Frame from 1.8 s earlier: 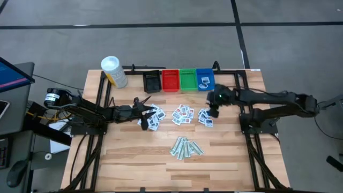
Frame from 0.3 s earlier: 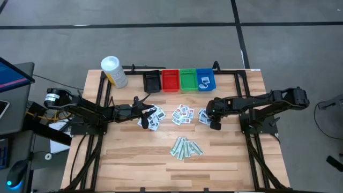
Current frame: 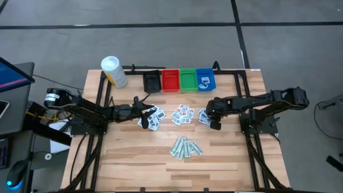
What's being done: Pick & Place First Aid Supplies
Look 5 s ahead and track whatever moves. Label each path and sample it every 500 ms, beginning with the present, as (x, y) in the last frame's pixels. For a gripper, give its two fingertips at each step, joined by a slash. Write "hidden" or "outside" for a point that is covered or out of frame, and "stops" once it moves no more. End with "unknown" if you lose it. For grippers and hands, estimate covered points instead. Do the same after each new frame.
robot's right gripper: (210, 117)/(210, 115) (209, 115)/(209, 115) (209, 116)/(209, 113) (209, 110)/(212, 105) (211, 109)/(214, 105) (210, 112)/(213, 107) (210, 111)/(212, 108) (210, 110)/(212, 108) (211, 110)/(211, 109) stops

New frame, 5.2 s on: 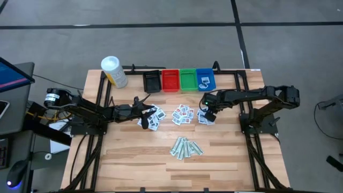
blue and white packet: (210, 121) (210, 121) (210, 121) (210, 121) (209, 118) (208, 116) (207, 115) (206, 113) (205, 112) (205, 111) (205, 106)
robot's right gripper: (211, 108)/(212, 107) (211, 115)/(211, 111) (211, 116)/(211, 112) (211, 116)/(211, 112) (212, 114)/(212, 113) (212, 114)/(212, 114) (207, 111)/(207, 111) (206, 108)/(206, 108) (204, 105)/(204, 105) (203, 103)/(203, 103) (204, 98)/(204, 98)

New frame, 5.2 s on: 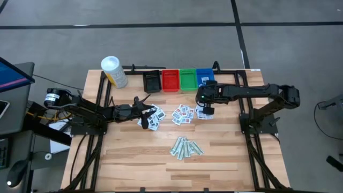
blue and white packet: (205, 103) (206, 97) (206, 91) (207, 85) (206, 86) stops
robot's right gripper: (205, 96)/(205, 96) (205, 94)/(205, 94) (203, 88)/(203, 88) (205, 83)/(205, 83) (205, 84)/(205, 84) (204, 85)/(205, 83) (199, 107)/(199, 105) (205, 111)/(206, 109) (206, 116)/(207, 114) (205, 118)/(206, 116) (204, 120)/(205, 116)

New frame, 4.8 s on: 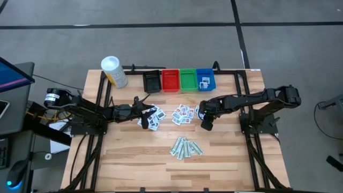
robot's right gripper: (204, 119)/(205, 116) (206, 119)/(206, 114) (208, 119)/(208, 115) (209, 118)/(209, 115) (209, 118)/(209, 116) (209, 116)/(209, 115) (208, 115)/(208, 115) (206, 99)/(206, 99) (204, 80)/(204, 80) (207, 77)/(207, 77) (206, 82)/(206, 82)

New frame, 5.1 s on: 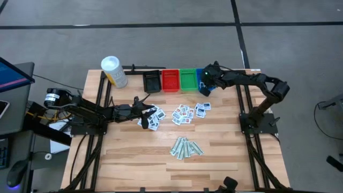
robot's right gripper: (206, 82)/(206, 81) (204, 80)/(206, 77) (204, 98)/(204, 96) (204, 106)/(205, 104) (203, 108)/(204, 106) (204, 109)/(205, 106) (206, 111)/(208, 107) (208, 110)/(209, 107) (209, 110)/(209, 109) (209, 109)/(209, 109) (208, 105)/(208, 105)

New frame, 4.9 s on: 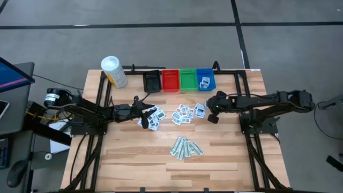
blue and white packet: (208, 104) (207, 100) (207, 96) (206, 92) (205, 85) (206, 76) (206, 74) (204, 79) stops
robot's right gripper: (209, 106)/(209, 106) (207, 103)/(207, 103) (207, 99)/(207, 99) (206, 94)/(206, 94) (205, 87)/(205, 87) (205, 77)/(205, 77) (206, 77)/(206, 77) (204, 79)/(206, 77) (196, 95)/(197, 92) (199, 115)/(199, 113) (199, 115)/(199, 109)

